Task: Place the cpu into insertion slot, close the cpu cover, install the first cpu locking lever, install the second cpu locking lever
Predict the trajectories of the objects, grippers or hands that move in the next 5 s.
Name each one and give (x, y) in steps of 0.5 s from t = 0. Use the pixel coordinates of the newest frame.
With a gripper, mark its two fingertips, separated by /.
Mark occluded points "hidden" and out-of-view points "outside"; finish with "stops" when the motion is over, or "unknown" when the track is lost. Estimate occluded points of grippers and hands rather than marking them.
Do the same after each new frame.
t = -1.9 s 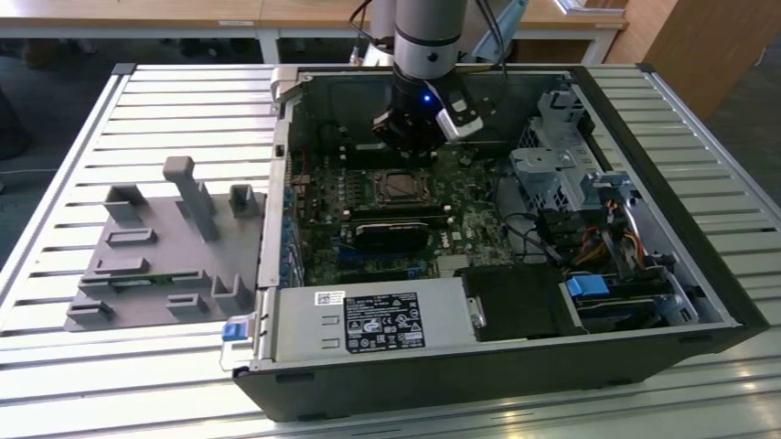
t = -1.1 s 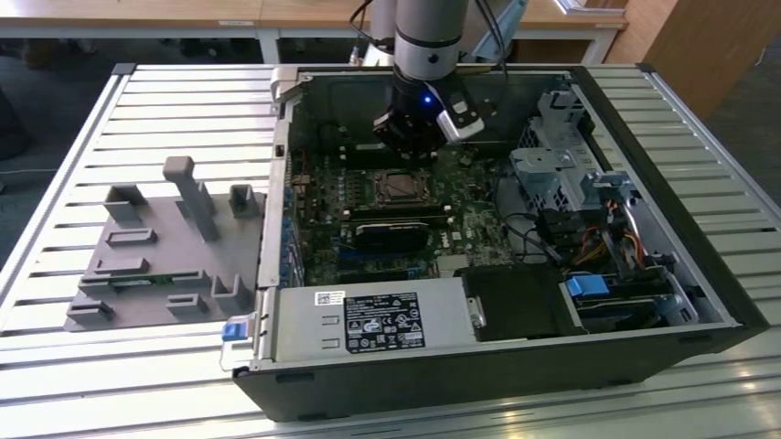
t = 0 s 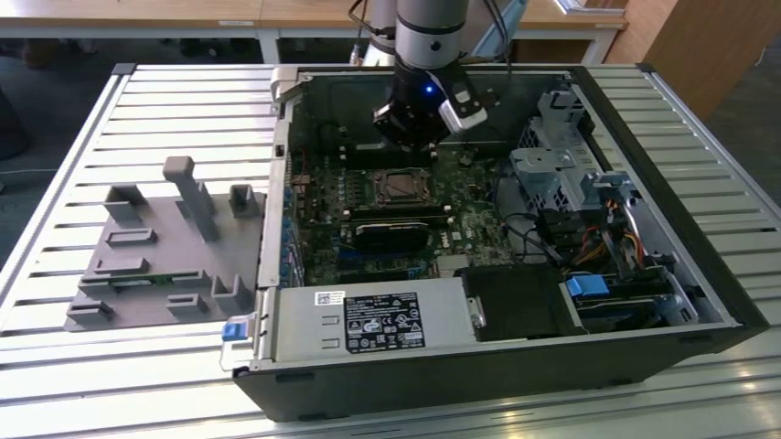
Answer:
gripper: (412, 167)/(411, 167) (412, 162)/(412, 162) (413, 165)/(412, 165) (414, 169)/(413, 169) (415, 174)/(414, 174) (416, 179)/(415, 179) (417, 183)/(416, 183) (416, 181)/(415, 181) (416, 183)/(415, 183) (417, 186)/(416, 186) (418, 191)/(417, 191)

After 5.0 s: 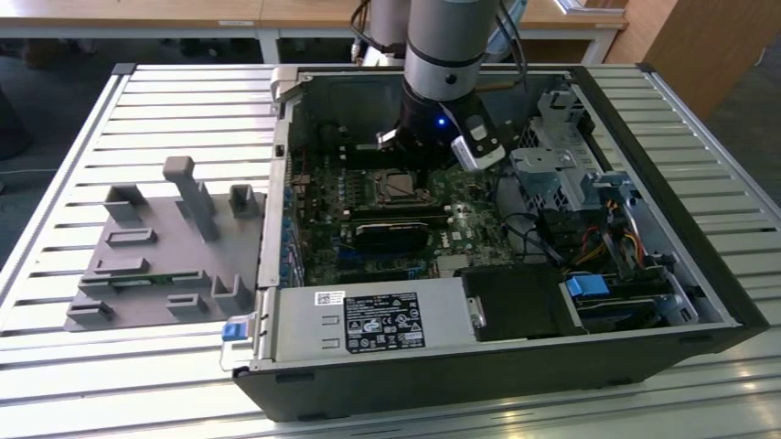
gripper: (418, 191)/(417, 191) (417, 193)/(416, 193) (415, 196)/(414, 196) (409, 197)/(408, 197) (398, 198)/(397, 198) (397, 201)/(396, 201) (395, 199)/(394, 199) (392, 201)/(391, 201) (391, 202)/(390, 202) stops

